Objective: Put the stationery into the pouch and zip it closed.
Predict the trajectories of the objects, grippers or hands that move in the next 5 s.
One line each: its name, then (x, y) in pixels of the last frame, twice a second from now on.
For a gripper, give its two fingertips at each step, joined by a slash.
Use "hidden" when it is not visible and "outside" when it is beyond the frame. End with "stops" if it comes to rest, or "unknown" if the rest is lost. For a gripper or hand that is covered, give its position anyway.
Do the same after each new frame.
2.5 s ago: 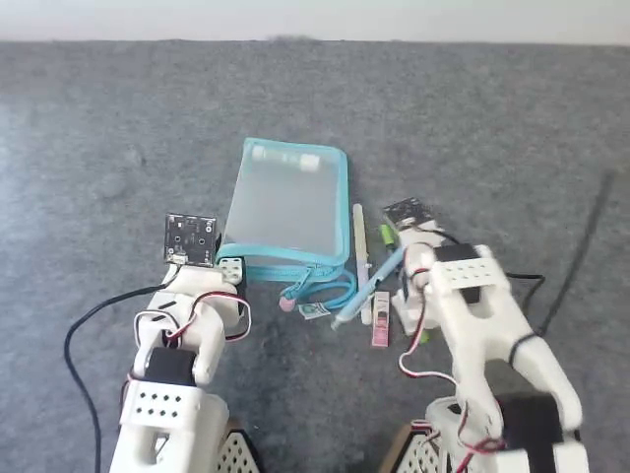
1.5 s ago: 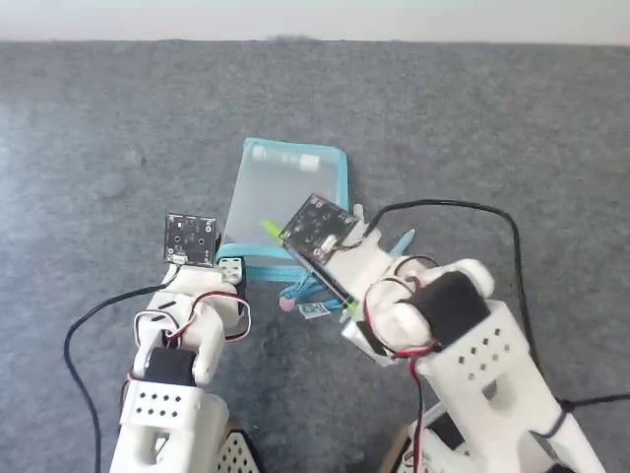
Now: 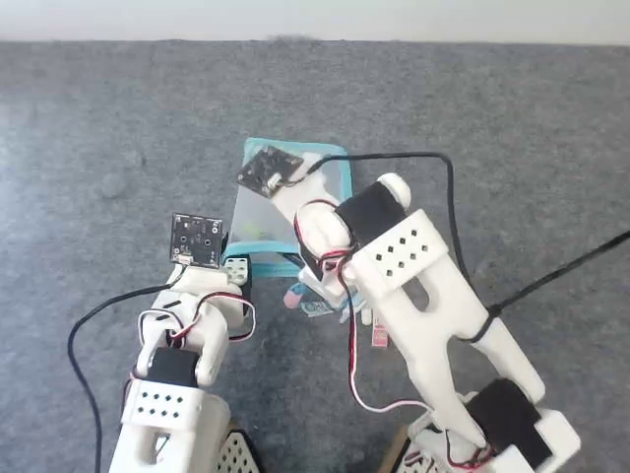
green pen: (287, 256) (282, 254) (276, 247) (268, 233) (262, 221) stops
pink rectangular case: (381, 319) hidden hidden hidden hidden (381, 319) (381, 319) (381, 321) (382, 325) (378, 334) (380, 336)
right gripper: (297, 268)/(306, 259) (287, 264)/(298, 254) (280, 263)/(293, 251) (275, 264)/(294, 250) (286, 270)/(309, 254) (341, 292)/(365, 279) (366, 312)/(391, 302) (365, 321)/(391, 311) (366, 326)/(392, 317) (366, 333)/(385, 325) (368, 334)/(385, 326)

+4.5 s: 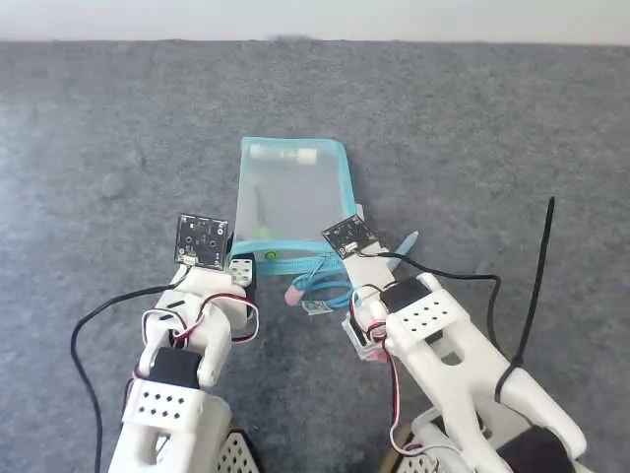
translucent pouch with blue trim: (294, 206) (292, 206) (290, 206) (290, 206) (290, 206) (289, 206) (289, 206) (289, 206) (289, 206) (295, 207) (313, 210)
green pen: (262, 217) (259, 217) (258, 217) (257, 217) (257, 217) (257, 217) (257, 217) (257, 217) (257, 217) (263, 218) (281, 221)
pink rectangular case: (378, 334) (380, 336) (388, 330) (404, 313) (419, 296) (425, 288) (426, 297) (427, 303) (426, 303) (407, 302) (354, 301)
white glue stick: (282, 154) (282, 154) (282, 155) (282, 155) (282, 155) (282, 155) (282, 155) (282, 155) (282, 155) (288, 156) (306, 159)
left gripper: (232, 243)/(241, 252) (228, 243)/(237, 252) (225, 243)/(235, 252) (224, 243)/(234, 252) (224, 243)/(234, 252) (223, 243)/(233, 252) (224, 243)/(234, 252) (224, 243)/(234, 252) (224, 243)/(234, 252) (230, 244)/(240, 253) (248, 247)/(258, 257)
right gripper: (366, 333)/(385, 325) (368, 334)/(385, 326) (376, 329)/(393, 321) (392, 312)/(409, 305) (409, 296)/(426, 290) (414, 291)/(434, 285) (412, 294)/(436, 288) (411, 300)/(436, 293) (412, 299)/(433, 292) (396, 298)/(413, 290) (348, 306)/(360, 294)

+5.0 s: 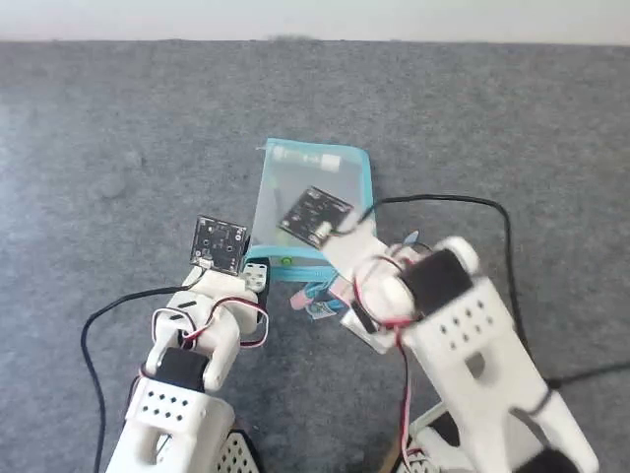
translucent pouch with blue trim: (313, 210) (305, 205) (297, 201) (289, 196) (284, 191) (286, 191) (287, 188) (288, 188) (295, 193) (290, 194) (285, 195)
green pen: (281, 221) hidden hidden hidden hidden hidden hidden hidden (274, 185) (270, 185) (266, 185)
pink rectangular case: (354, 301) (340, 284) (326, 267) (312, 252) (302, 242) (301, 244) (306, 242) (326, 247) (353, 342) stops
light blue pen: (380, 279) (380, 279) (380, 279) (380, 279) (380, 279) (381, 279) (383, 279) (383, 279) (392, 286) stops
white glue stick: (306, 159) hidden hidden hidden (260, 146) (263, 145) (261, 144) (260, 143) (274, 142) stops
left gripper: (248, 247)/(258, 257) (247, 246)/(257, 256) (245, 245)/(255, 254) (244, 243)/(254, 253) (243, 242)/(253, 251) (245, 242)/(255, 251) (251, 240)/(261, 248) (251, 240)/(261, 248) (250, 240)/(259, 249) (239, 239)/(249, 248) (229, 238)/(238, 247)
right gripper: (348, 306)/(360, 294) (329, 284)/(342, 272) (310, 261)/(323, 250) (293, 241)/(306, 231) (284, 233)/(298, 223) (279, 230)/(295, 221) (282, 226)/(303, 216) (296, 228)/(320, 217) (337, 263)/(361, 251) (340, 280)/(365, 269) (344, 297)/(368, 286)

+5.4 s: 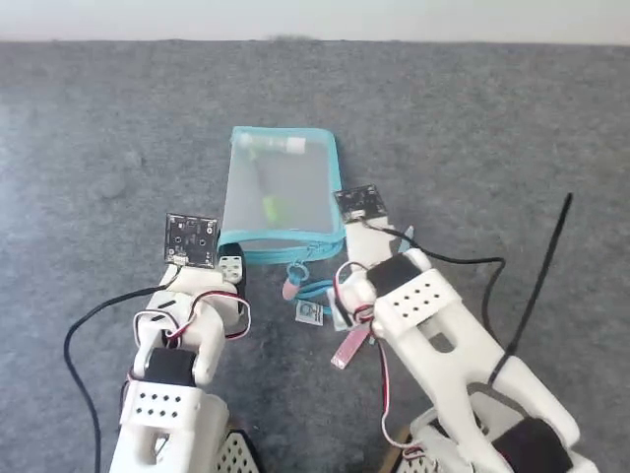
pink rectangular case: (353, 342) (353, 342) (350, 346) (349, 349) (352, 348) hidden hidden hidden (393, 282) (422, 284) (428, 285)
right gripper: (346, 310)/(371, 301) (342, 326)/(366, 318) (344, 336)/(365, 330) (344, 338)/(364, 332) (344, 340)/(364, 333) (338, 347)/(359, 339) (330, 357)/(351, 349) (351, 354)/(368, 346) (389, 292)/(405, 282) (413, 283)/(431, 277) (415, 282)/(438, 276)

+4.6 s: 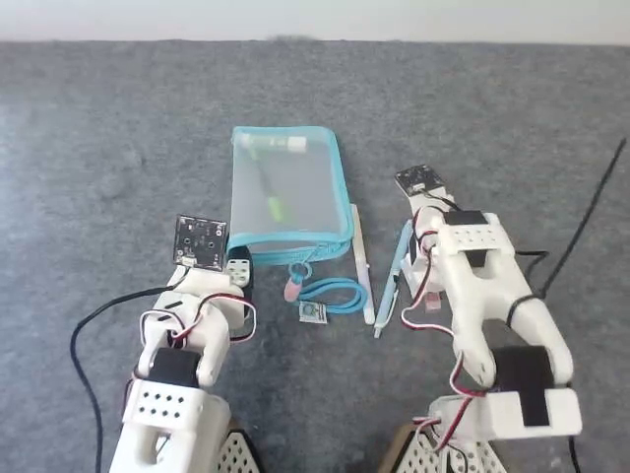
translucent pouch with blue trim: (288, 195) (288, 195) (288, 195) (288, 195) (298, 195) (302, 196) (297, 194) (286, 187) (284, 186) (290, 190) (293, 192)
green pen: (266, 184) (266, 184) (266, 184) (266, 184) (274, 185) (278, 186) hidden hidden hidden hidden (287, 171)
pink rectangular case: (428, 285) (428, 285) hidden hidden (368, 276) hidden (307, 241) hidden hidden hidden (284, 190)
left gripper: (230, 239)/(239, 248) (231, 239)/(240, 248) (231, 239)/(240, 248) (231, 239)/(240, 248) (244, 242)/(253, 251) stops
right gripper: (418, 281)/(436, 276) (415, 285)/(439, 279) (416, 292)/(439, 287) (419, 294)/(437, 288) (376, 288)/(391, 279) (331, 274)/(346, 264) (301, 249)/(316, 239) (280, 226)/(298, 215) (295, 240)/(316, 229) (335, 274)/(357, 264) (363, 294)/(385, 285)

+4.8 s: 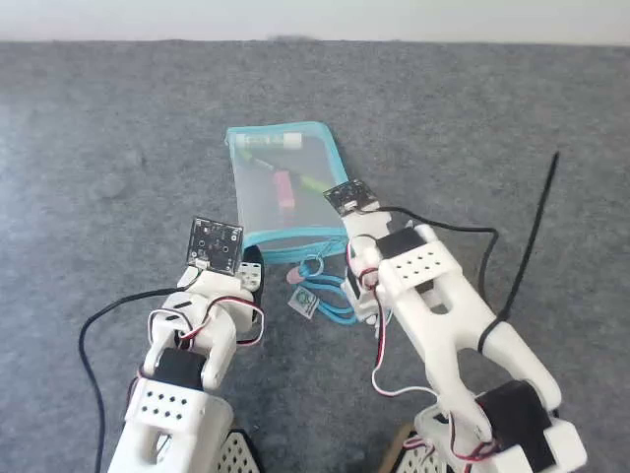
translucent pouch with blue trim: (293, 192) (293, 192) (293, 192) (292, 193) (292, 193) (292, 193) (288, 192) (280, 190) stops
green pen: (286, 171) (287, 171) (287, 171) (287, 172) (287, 172) (287, 172) (282, 171) (272, 169) stops
pink rectangular case: (285, 190) (284, 190) (284, 189) (283, 189) (283, 189) (283, 189) (279, 184) (271, 177) (267, 174) stops
light blue pen: (394, 279) hidden hidden (398, 269) (393, 270) (358, 294) (337, 263) (310, 226) hidden (309, 226) (310, 226)
white glue stick: (269, 141) (269, 141) (269, 141) (269, 141) (269, 141) (269, 141) (262, 141) (251, 140) stops
right gripper: (358, 295)/(382, 285) (371, 293)/(391, 285) (383, 291)/(400, 286) (398, 288)/(409, 283) (403, 294)/(414, 288) (374, 315)/(383, 306) (342, 274)/(351, 265) (306, 232)/(318, 224) (297, 232)/(312, 221) (325, 248)/(344, 237) (320, 236)/(348, 229)

